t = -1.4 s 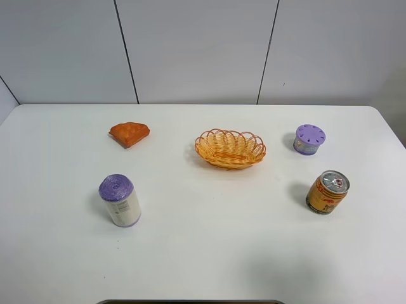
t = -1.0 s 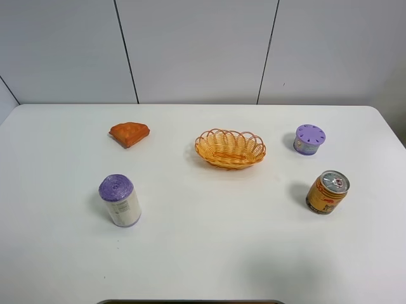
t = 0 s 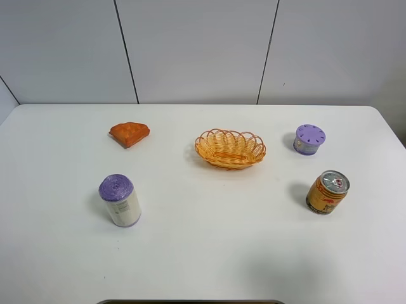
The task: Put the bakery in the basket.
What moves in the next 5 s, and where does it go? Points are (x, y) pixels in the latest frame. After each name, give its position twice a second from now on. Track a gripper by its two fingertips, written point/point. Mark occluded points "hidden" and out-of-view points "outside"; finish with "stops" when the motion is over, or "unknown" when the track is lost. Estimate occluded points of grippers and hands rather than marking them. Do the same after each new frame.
black robot gripper: outside outside outside (25, 98)/(17, 96) (69, 90)/(57, 90) (103, 90)/(88, 89) (121, 103)/(107, 99) (131, 119)/(119, 115) (137, 132)/(126, 127) (141, 140)/(130, 135) (143, 145)/(132, 139)

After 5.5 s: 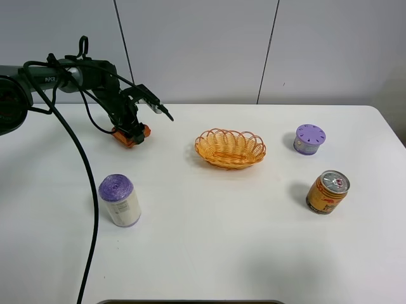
orange waffle wedge: (131, 134) (131, 132) (132, 104) (165, 74) (203, 74) (214, 96) (226, 118) (228, 129) (227, 134) (227, 138) (227, 143)
black robot gripper: (140, 141)/(134, 137) (140, 140)/(134, 136) (145, 111)/(137, 107) (182, 80)/(171, 77) (223, 78)/(212, 77) (231, 103)/(221, 102) (240, 128)/(230, 127) (241, 140)/(231, 139) (240, 145)/(231, 144) (241, 144)/(232, 147) (241, 139)/(235, 152)

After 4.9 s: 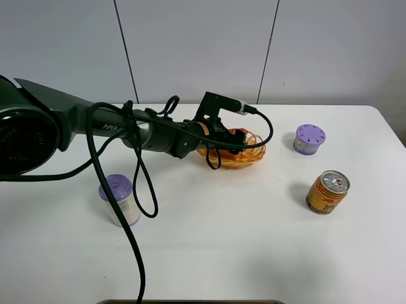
black robot gripper: (241, 139)/(234, 151) (244, 139)/(237, 153) (248, 98)/(240, 117) (222, 48)/(205, 64) (115, 24)/(96, 30) (27, 6)/(8, 3) outside outside outside outside outside

